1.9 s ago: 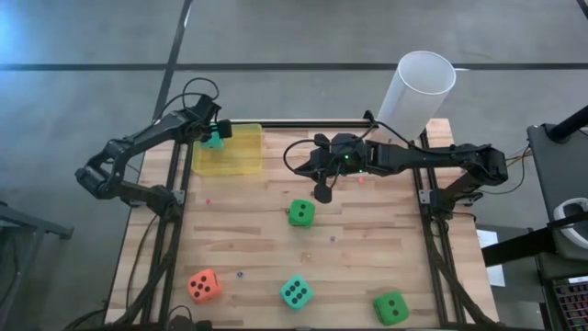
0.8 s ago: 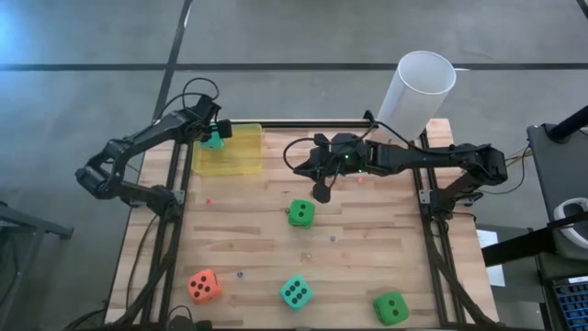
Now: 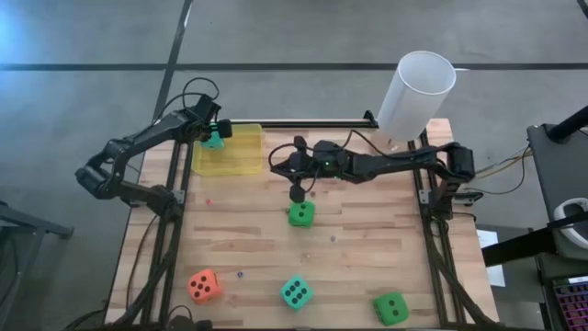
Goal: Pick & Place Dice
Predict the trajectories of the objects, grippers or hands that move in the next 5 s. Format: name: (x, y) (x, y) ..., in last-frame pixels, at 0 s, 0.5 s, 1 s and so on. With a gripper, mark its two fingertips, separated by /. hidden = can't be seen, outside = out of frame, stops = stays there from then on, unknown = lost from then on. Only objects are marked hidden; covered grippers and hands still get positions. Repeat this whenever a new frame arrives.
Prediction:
robot's right gripper: (270, 170)/(271, 169) (262, 164)/(262, 162) (258, 161)/(258, 159) (253, 158)/(253, 156) (241, 155)/(242, 153) (229, 154)/(229, 152) (223, 150)/(223, 148) (225, 145)/(225, 144) (228, 146)/(229, 145) (230, 143)/(230, 141) (228, 156)/(229, 155)

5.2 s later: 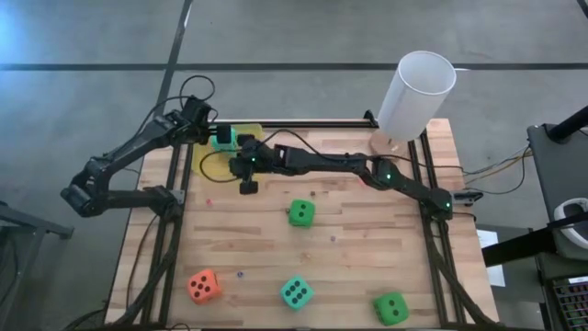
teal foam die: (224, 141) (224, 141) (225, 140) (225, 139) hidden hidden hidden (205, 137) stops
robot's left gripper: (207, 136)/(227, 136) (207, 136)/(227, 136) (212, 139)/(231, 143) (230, 139)/(246, 147) (235, 141)/(250, 150) (227, 136)/(243, 143) (222, 135)/(239, 142) (214, 137)/(231, 142) (214, 131)/(231, 135) (219, 142)/(234, 150) (229, 171)/(239, 184)
robot's right gripper: (231, 166)/(230, 165) (238, 173)/(238, 171) (254, 168)/(254, 167) (257, 163)/(257, 161) (257, 165)/(257, 163) (258, 168)/(257, 166) (258, 168)/(257, 166) (258, 168)/(257, 166) (263, 165)/(263, 163) (286, 174)/(286, 172) (301, 197)/(300, 195)

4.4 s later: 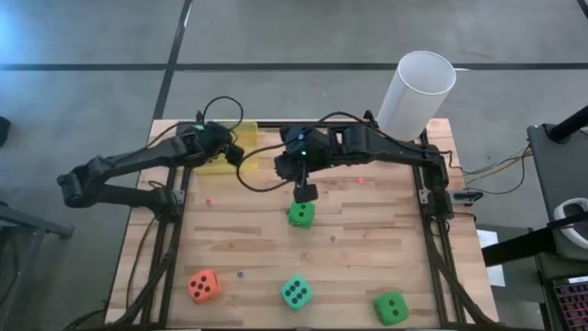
robot's left gripper: (218, 138)/(233, 145) (229, 164)/(239, 176) (228, 205)/(233, 220) (219, 236)/(220, 253) (221, 247)/(219, 266) (212, 270)/(211, 291) (205, 269)/(209, 291) (206, 269)/(209, 290) (205, 269)/(210, 290) (200, 270)/(209, 289) (199, 273)/(210, 296)
robot's right gripper: (280, 172)/(280, 170) (300, 191)/(299, 189) (313, 217)/(312, 215) (319, 220)/(319, 218) (324, 220)/(323, 218) (324, 221)/(324, 219) (324, 227)/(324, 225) (326, 233)/(326, 231) stops

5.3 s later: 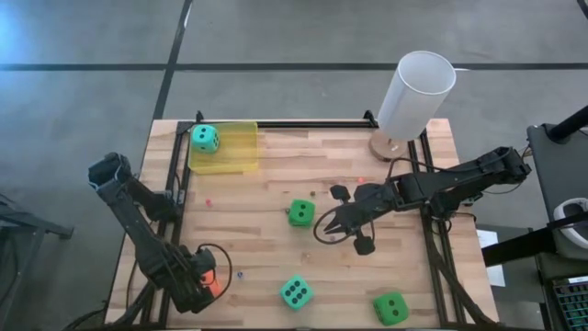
robot's left gripper: (195, 273)/(207, 295) (196, 271)/(208, 293) (197, 274)/(208, 297) (198, 274)/(208, 298) (200, 276)/(207, 301) (202, 279)/(208, 304) (201, 279)/(207, 303) (199, 278)/(206, 299) (194, 267)/(205, 290) (193, 266)/(203, 289) (190, 261)/(202, 285)

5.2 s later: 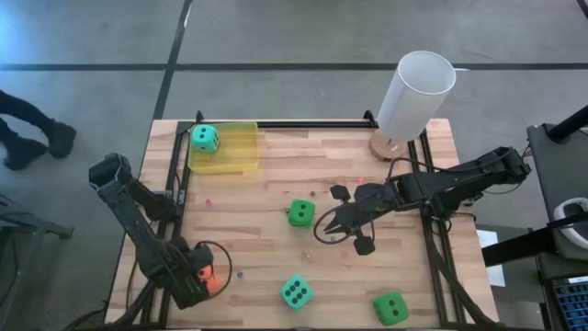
orange foam die: (205, 279) (205, 280) (205, 281) (205, 281) (206, 281) (206, 280) (206, 278) (214, 262) (230, 227) (239, 181) (228, 141)
robot's left gripper: (191, 262)/(201, 286) (194, 264)/(204, 288) (194, 266)/(204, 291) (196, 267)/(205, 292) (196, 268)/(205, 292) (196, 267)/(205, 291) (196, 268)/(204, 289) (200, 258)/(211, 276) (223, 221)/(236, 235) (227, 176)/(242, 184) (213, 135)/(229, 139)

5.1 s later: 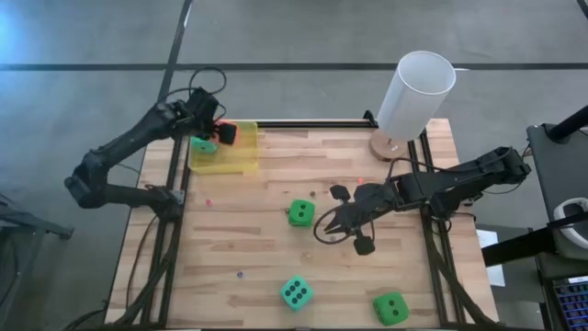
robot's left gripper: (212, 131)/(229, 134) (216, 127)/(234, 130) (216, 129)/(234, 131) (216, 129)/(235, 132) (217, 131)/(237, 133) (216, 132)/(238, 132) (213, 129)/(234, 131) (225, 146)/(245, 154) (241, 192)/(255, 210) (242, 205)/(251, 228) (243, 205)/(252, 228)
robot's right gripper: (326, 233)/(326, 231) (324, 232)/(323, 230) (318, 204)/(318, 202) (318, 204)/(317, 202) (318, 204)/(317, 202) (318, 204)/(317, 202) (317, 204)/(317, 202) (317, 204)/(317, 202) (317, 204)/(317, 202) (317, 204)/(317, 202) (321, 212)/(321, 210)

